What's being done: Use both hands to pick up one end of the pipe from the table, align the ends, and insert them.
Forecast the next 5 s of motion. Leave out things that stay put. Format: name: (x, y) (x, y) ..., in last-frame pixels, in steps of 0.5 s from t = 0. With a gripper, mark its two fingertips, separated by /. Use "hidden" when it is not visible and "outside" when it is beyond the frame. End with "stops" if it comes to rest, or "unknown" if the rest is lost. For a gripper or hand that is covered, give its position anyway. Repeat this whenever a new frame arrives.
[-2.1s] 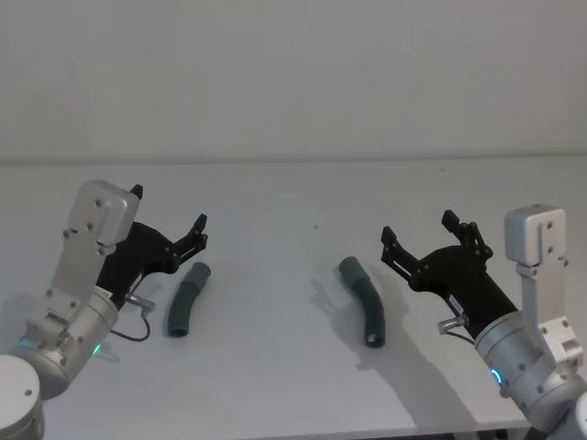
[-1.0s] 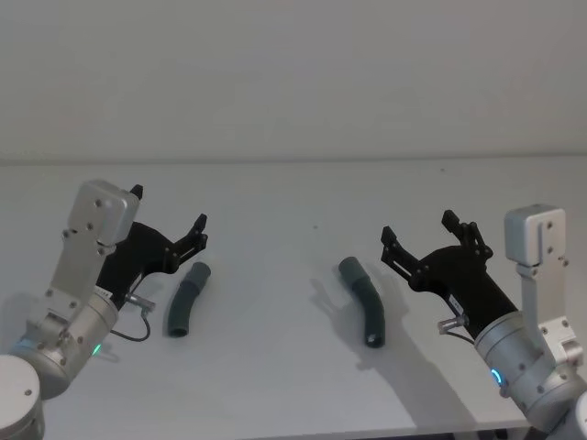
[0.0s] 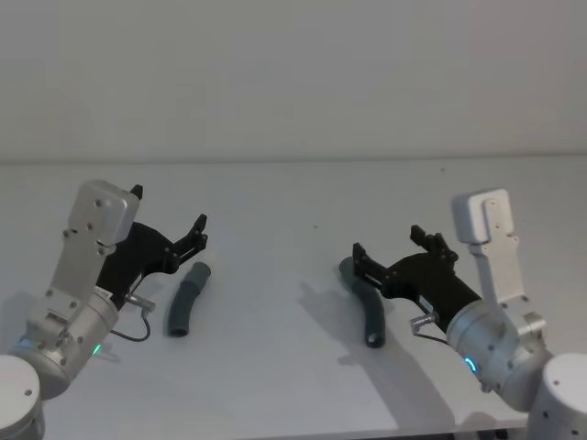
gray hose with wide socket: (366, 301) (366, 301) (366, 301) (368, 300) (373, 298) (371, 292) (364, 274) (353, 258) (340, 255) (329, 263) (323, 269)
robot's right gripper: (355, 248)/(411, 228) (341, 273)/(392, 250) (352, 289)/(400, 265) (355, 293)/(398, 273) (361, 293)/(381, 283) (358, 289)/(369, 282) (350, 267)/(361, 259) (338, 252)/(347, 242) (323, 256)/(331, 243) (315, 267)/(318, 251) (307, 279)/(307, 262)

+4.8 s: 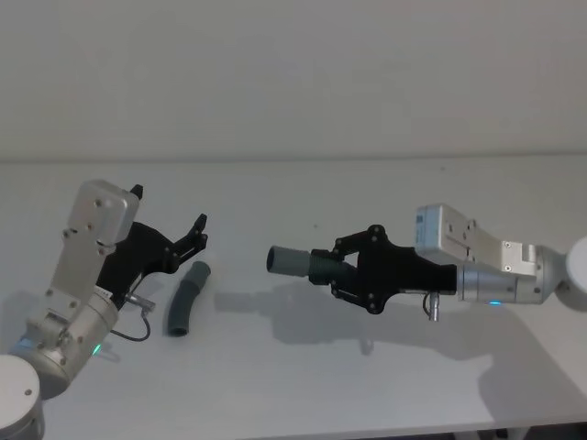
gray hose with wide socket: (324, 269) (321, 271) (322, 266) (332, 255) (339, 254) (342, 257) stops
robot's left gripper: (142, 188)/(202, 218) (142, 188)/(202, 218) (142, 188)/(202, 217) (142, 188)/(202, 217) (142, 187)/(202, 217) (123, 166)/(187, 190) (108, 172)/(174, 188) (129, 197)/(189, 214) (156, 234)/(211, 256) (168, 246)/(222, 268) (187, 244)/(239, 268)
robot's right gripper: (310, 275)/(312, 258) (306, 284)/(303, 266) (313, 275)/(308, 259) (323, 260)/(318, 245) (331, 263)/(326, 248) stops

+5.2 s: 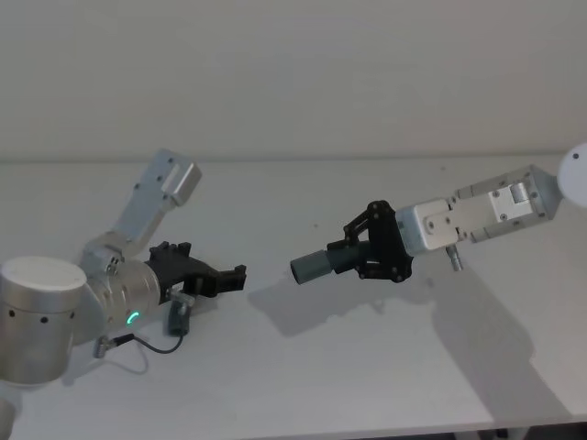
gray hose with white connector: (189, 293) (189, 293) (189, 293) (189, 293) (189, 293) (189, 293) (189, 293) (189, 293) (192, 292) (200, 284) (209, 273)
robot's left gripper: (190, 247)/(241, 271) (183, 252)/(235, 276) (168, 264)/(222, 287) (160, 270)/(215, 292) (158, 277)/(213, 298) (155, 281)/(210, 301) (166, 283)/(208, 298) (178, 286)/(208, 296) (186, 285)/(208, 293) (194, 282)/(211, 288) (203, 275)/(220, 282)

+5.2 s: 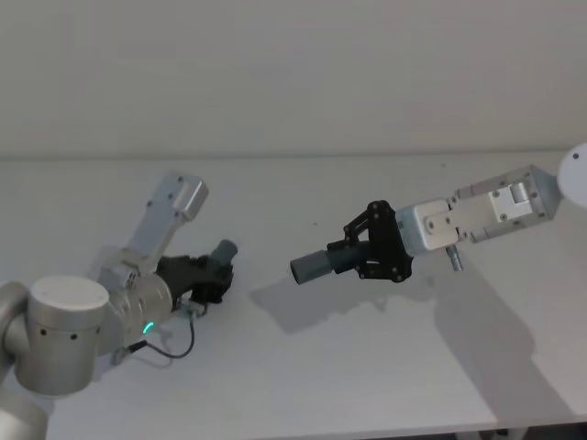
gray hose with white connector: (213, 269) (227, 228) (238, 210) (241, 209) (229, 231) (222, 256) (214, 277) (203, 285) (209, 289) (216, 291) (222, 291)
robot's left gripper: (210, 260)/(227, 268) (228, 219)/(244, 229) (243, 195)/(256, 209) (246, 199)/(255, 216) (236, 223)/(242, 243) (231, 248)/(235, 268) (223, 269)/(227, 287) (213, 277)/(217, 295) (218, 281)/(222, 299) (225, 284)/(229, 302) (234, 285)/(238, 302)

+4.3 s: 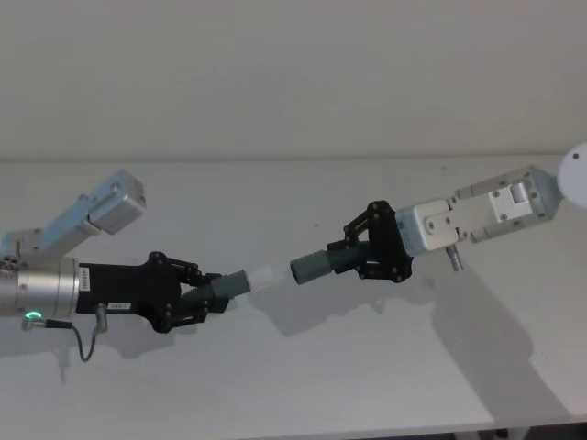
gray hose with white connector: (213, 291) (220, 291) (227, 290) (232, 290) (234, 290) stops
robot's left gripper: (222, 283)/(226, 300) (230, 285)/(235, 303) (238, 283)/(243, 301) (242, 282)/(247, 299) stops

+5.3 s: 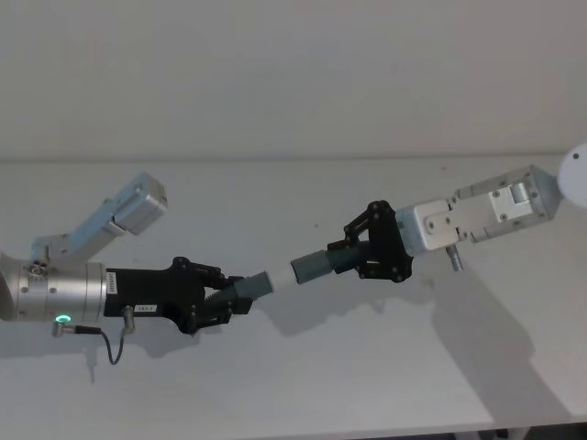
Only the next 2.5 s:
gray hose with white connector: (237, 293) (239, 294) (243, 295) (248, 293) (252, 290) (255, 288)
robot's left gripper: (245, 285)/(250, 302) (247, 286)/(252, 303) (253, 287)/(258, 304) (254, 286)/(260, 303) (259, 283)/(264, 300) (263, 281)/(268, 297)

